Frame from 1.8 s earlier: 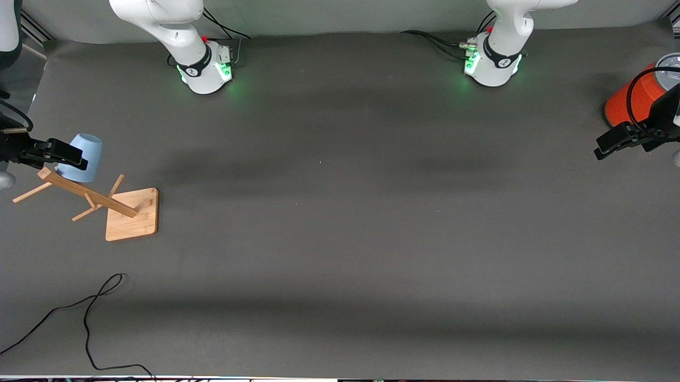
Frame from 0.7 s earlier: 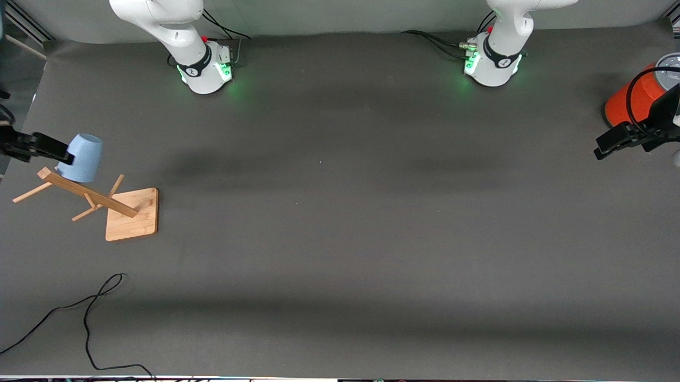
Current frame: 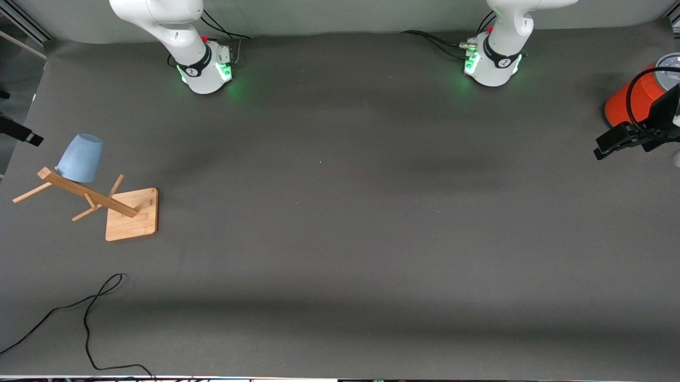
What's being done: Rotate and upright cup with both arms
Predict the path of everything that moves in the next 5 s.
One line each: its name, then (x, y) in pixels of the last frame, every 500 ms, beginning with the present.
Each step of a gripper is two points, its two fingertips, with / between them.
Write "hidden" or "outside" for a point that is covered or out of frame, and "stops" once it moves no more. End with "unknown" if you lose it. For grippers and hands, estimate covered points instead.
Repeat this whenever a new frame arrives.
light blue cup: (81, 158) (81, 158) (81, 158) (81, 158) (82, 158) (84, 144) (106, 116) (188, 99) (253, 117) (315, 139) (377, 161)
robot's right gripper: (9, 128)/(39, 142) (31, 133)/(53, 154) (64, 150)/(84, 170) (73, 151)/(93, 171) (76, 154)/(92, 170) (78, 143)/(94, 160) (97, 109)/(112, 129) (183, 89)/(195, 114) (291, 103)/(299, 130) (363, 136)/(365, 161) (384, 154)/(384, 175)

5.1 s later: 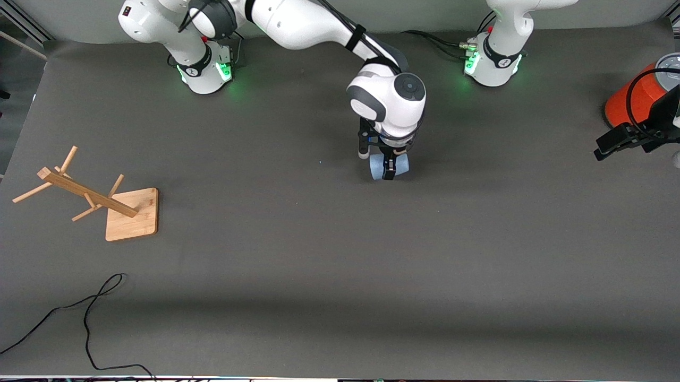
robot's left gripper: (598, 157)/(643, 149) (598, 157)/(643, 149) (598, 157)/(643, 149) (599, 157)/(643, 149) (599, 157)/(643, 149) (599, 157)/(643, 149) (599, 157)/(644, 149) (599, 157)/(644, 149) (567, 160)/(614, 157) (488, 163)/(536, 159) (451, 145)/(491, 143)
robot's right gripper: (385, 156)/(385, 176) (386, 160)/(385, 181) (386, 160)/(386, 184) (388, 152)/(388, 176) (350, 121)/(359, 152) (223, 130)/(246, 162) (96, 141)/(126, 165) (41, 157)/(76, 167) (37, 170)/(76, 173) (41, 171)/(81, 172) (42, 171)/(82, 172)

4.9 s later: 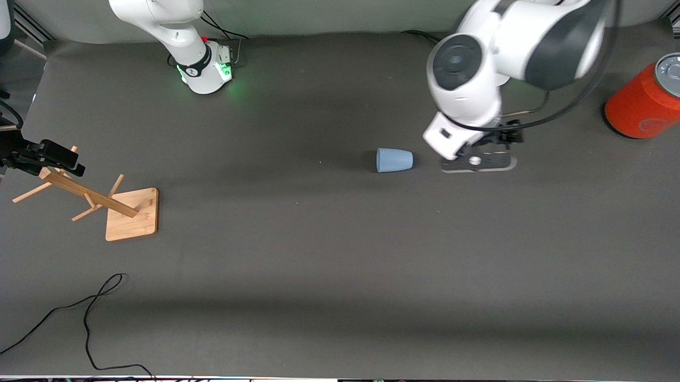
robot's left gripper: (465, 150)/(507, 147) (385, 137)/(414, 137) (360, 157)/(384, 159) (372, 170)/(391, 173) (377, 172)/(395, 174) (391, 169)/(400, 171) (397, 170)/(398, 170) (399, 175)/(412, 178) (413, 183)/(433, 184) (410, 178)/(432, 171) (399, 171)/(420, 162)

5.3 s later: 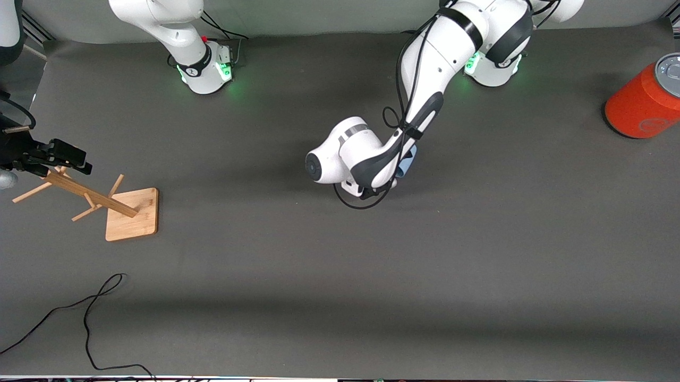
light blue cup: (402, 160) (404, 160) (401, 164) (411, 169) (443, 171) (424, 185) (394, 202) (368, 217) stops
robot's left gripper: (390, 165)/(411, 154) (399, 163)/(413, 156) (406, 160)/(408, 159) (405, 169)/(407, 167) (450, 161)/(454, 160) (466, 201)/(469, 201) (396, 213)/(398, 212) (377, 216)/(379, 215) (372, 220)/(379, 218) (369, 225)/(399, 216) (419, 226)/(454, 218)

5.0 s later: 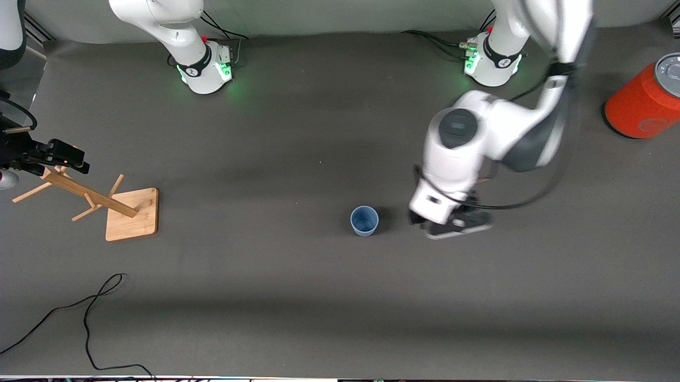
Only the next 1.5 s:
robot's left gripper: (424, 226)/(459, 219) (511, 225)/(552, 219) (568, 193)/(612, 190) (590, 172)/(635, 167)

